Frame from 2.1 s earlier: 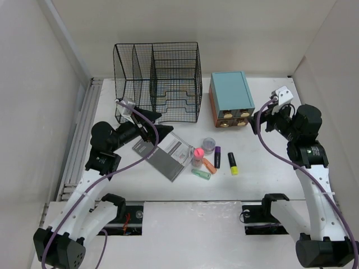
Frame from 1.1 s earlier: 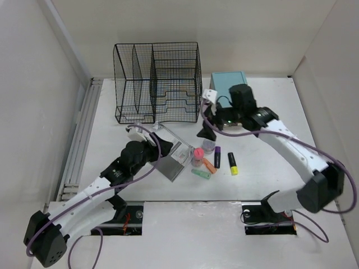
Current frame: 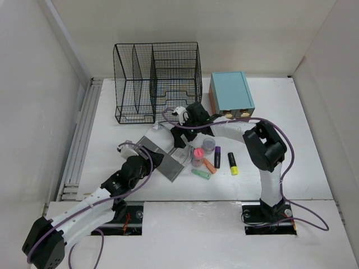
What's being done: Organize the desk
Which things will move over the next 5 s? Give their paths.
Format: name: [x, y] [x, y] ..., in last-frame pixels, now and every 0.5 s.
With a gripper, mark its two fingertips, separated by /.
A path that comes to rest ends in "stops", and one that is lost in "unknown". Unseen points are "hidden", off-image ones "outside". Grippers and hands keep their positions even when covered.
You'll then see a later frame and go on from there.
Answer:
grey and white booklet: [164, 151] [163, 153] [162, 154] [162, 156] [165, 151] [169, 147] [170, 146] [171, 147] [170, 145] [170, 142] [173, 147]
clear tube with pink cap: [197, 157] [197, 157] [198, 158] [199, 159] [200, 159] [201, 160] [202, 160] [203, 161] [202, 161] [204, 161] [216, 167]
robot's left gripper: [153, 163]/[162, 155] [154, 170]/[164, 162] [153, 171]/[163, 163] [151, 176]/[162, 166] [154, 174]/[165, 164] [157, 172]/[167, 162] [161, 165]/[168, 155] [162, 166]/[169, 157] [161, 165]/[167, 157] [162, 161]/[168, 153] [160, 160]/[167, 152]
robot's right gripper: [175, 146]/[184, 136] [173, 149]/[179, 143] [176, 144]/[176, 144] [178, 143]/[178, 143] [180, 140]/[180, 140] [180, 136]/[180, 136] [180, 136]/[180, 136] [181, 136]/[181, 136] [182, 135]/[182, 135] [186, 135]/[186, 135] [187, 138]/[187, 138]

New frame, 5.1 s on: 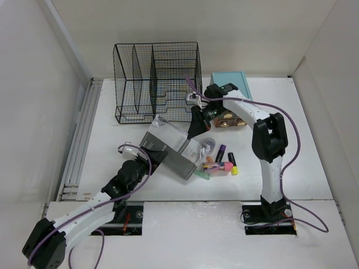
grey and white booklet: [173, 148] [173, 148] [175, 147] [177, 145] [179, 145] [180, 146] [179, 145] [168, 126] [157, 100] [135, 61] [123, 38]
clear tube with pink cap: [218, 168] [225, 180] [225, 179] [225, 179] [225, 177] [225, 173] stops
robot's left gripper: [160, 159]/[166, 152] [161, 156]/[166, 151] [163, 150]/[164, 149] [165, 150]/[166, 149] [169, 151]/[171, 149] [168, 151]/[171, 149] [168, 150]/[170, 150] [165, 137]/[166, 137] [153, 107]/[155, 107] [138, 65]/[141, 65] [112, 35]/[115, 34]
robot's right gripper: [187, 138]/[187, 138] [186, 138]/[186, 138] [188, 136]/[188, 136] [189, 135]/[189, 135] [190, 137]/[190, 137] [190, 138]/[190, 138] [190, 139]/[190, 139] [194, 136]/[188, 127] [204, 113]/[212, 93] [214, 109]/[227, 93] [212, 108]/[224, 93]

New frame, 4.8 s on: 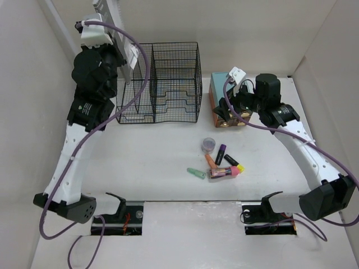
grey and white booklet: [119, 35] [131, 44] [137, 43] [140, 35] [142, 33] [139, 34] [137, 37] [138, 43] [140, 46] [141, 48] [142, 59]
robot's left gripper: [111, 38]/[115, 38] [126, 43]/[128, 43] [134, 41]/[136, 41] [134, 33]/[136, 33] [136, 32]/[139, 32] [131, 30]/[134, 30] [129, 31]/[132, 31] [132, 42]/[135, 42] [134, 44]/[137, 44] [136, 45]/[138, 45] [137, 54]/[139, 54]
robot's right gripper: [213, 109]/[225, 93] [211, 110]/[223, 95] [210, 112]/[221, 97] [209, 113]/[219, 99] [209, 113]/[220, 99] [209, 113]/[220, 99] [209, 114]/[219, 99] [209, 114]/[219, 99] [208, 115]/[219, 100] stops

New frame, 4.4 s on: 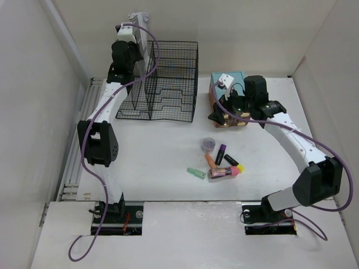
grey and white booklet: [141, 46] [142, 57] [143, 68] [141, 71] [141, 71] [142, 71] [142, 71] [143, 72] stops
robot's left gripper: [136, 44]/[138, 44] [137, 52]/[139, 52] [134, 62]/[142, 61] [121, 57]/[138, 55] [130, 53]/[137, 51] [144, 73]/[156, 70] [147, 80]/[153, 78] [150, 82]/[152, 81] [154, 85]/[157, 84] [150, 91]/[162, 87] [152, 90]/[163, 87]
robot's right gripper: [208, 116]/[218, 101] [208, 117]/[218, 102] [208, 118]/[217, 103] [208, 119]/[216, 105] [208, 120]/[216, 105] [213, 116]/[223, 102] [213, 116]/[222, 102] [213, 116]/[222, 102] [213, 116]/[222, 101] [213, 116]/[222, 101] [222, 106]/[236, 92]

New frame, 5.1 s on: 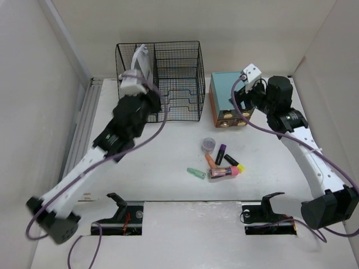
small translucent drawer with gold knob: [227, 112] [227, 112] [227, 112] [227, 112] [227, 112] [227, 115] [228, 120] [229, 123] stops
robot's left gripper: [157, 92]/[159, 91] [176, 143]/[185, 145] [182, 142]/[191, 144] [182, 142]/[192, 144] [182, 142]/[192, 144] [181, 144]/[191, 146] [182, 145]/[192, 147] [185, 148]/[196, 150] [202, 141]/[214, 145] [201, 146]/[215, 151] [201, 143]/[215, 148]
robot's right gripper: [230, 98]/[243, 88] [230, 120]/[236, 118] [224, 124]/[233, 126] [222, 116]/[229, 119] [222, 115]/[227, 117] [223, 119]/[229, 121] [224, 132]/[230, 132] [220, 140]/[230, 139] [222, 150]/[227, 145] [230, 126]/[236, 112] [230, 127]/[236, 114]

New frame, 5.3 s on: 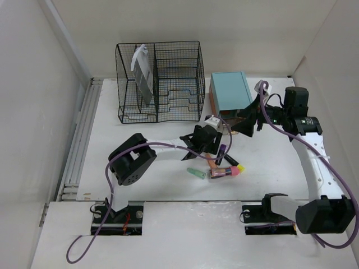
small translucent drawer with gold knob: [229, 123] [229, 123] [229, 123] [229, 123] [229, 123] [229, 123] [229, 123] [229, 123] [229, 123] [227, 115] [227, 112]
robot's left gripper: [203, 142]/[216, 146] [202, 140]/[213, 144] [210, 106]/[223, 109] [222, 109]/[234, 113] [228, 111]/[238, 116] [225, 113]/[236, 118] [231, 104]/[238, 107] [200, 126]/[206, 128] [187, 145]/[200, 149] [183, 145]/[197, 150] [180, 146]/[195, 151]
robot's right gripper: [231, 126]/[237, 114] [233, 126]/[239, 114] [245, 114]/[261, 104] [257, 106]/[277, 99] [259, 105]/[279, 99] [258, 105]/[278, 99] [259, 105]/[278, 99] [247, 118]/[247, 118] [229, 143]/[229, 143] [229, 127]/[229, 127] [230, 120]/[230, 120]

